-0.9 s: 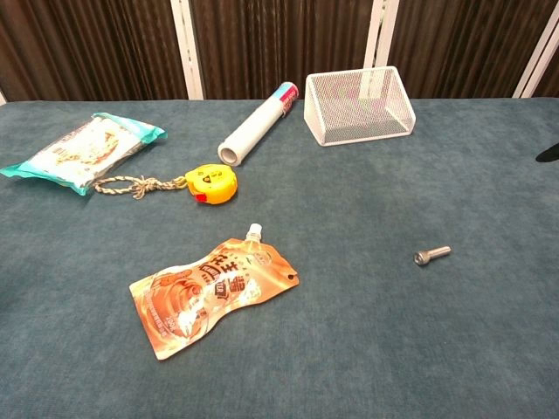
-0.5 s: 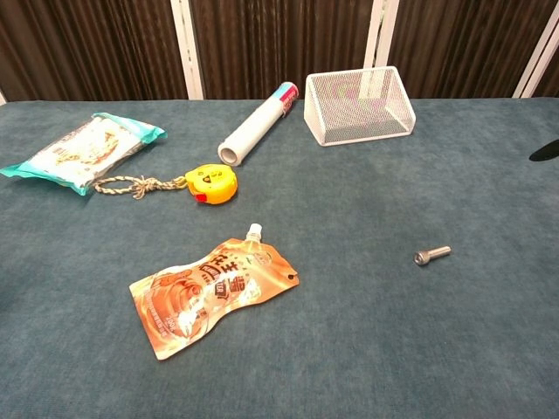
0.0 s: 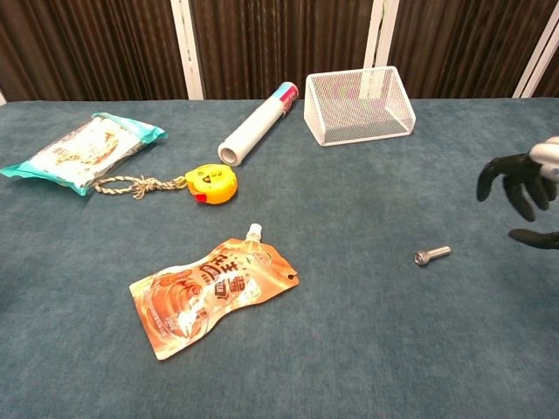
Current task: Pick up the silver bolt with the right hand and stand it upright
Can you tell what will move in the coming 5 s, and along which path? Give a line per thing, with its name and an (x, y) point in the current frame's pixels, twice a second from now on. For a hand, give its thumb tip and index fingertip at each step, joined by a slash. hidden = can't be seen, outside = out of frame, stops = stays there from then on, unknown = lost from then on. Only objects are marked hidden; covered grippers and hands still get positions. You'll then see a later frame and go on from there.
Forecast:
silver bolt: (431, 256) (431, 256) (432, 256) (434, 258) (440, 265) (440, 258) (460, 251) (468, 237) (475, 233) (480, 246) (481, 253)
right robot hand: (509, 233)/(480, 200) (478, 251)/(451, 223) (464, 264)/(442, 242) (456, 267)/(441, 249) (454, 268)/(452, 257) (456, 257)/(453, 246) (478, 246)/(473, 237) (485, 231)/(480, 222) (492, 225)/(485, 218) (495, 238)/(487, 231) (497, 245)/(487, 237)

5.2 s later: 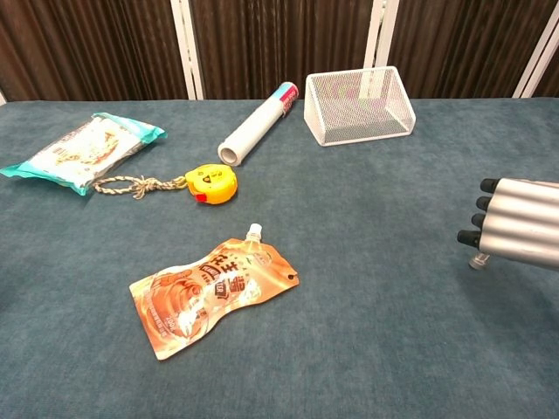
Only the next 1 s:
right robot hand: (498, 245)/(486, 237) (515, 246)/(449, 230) (541, 244)/(474, 189)

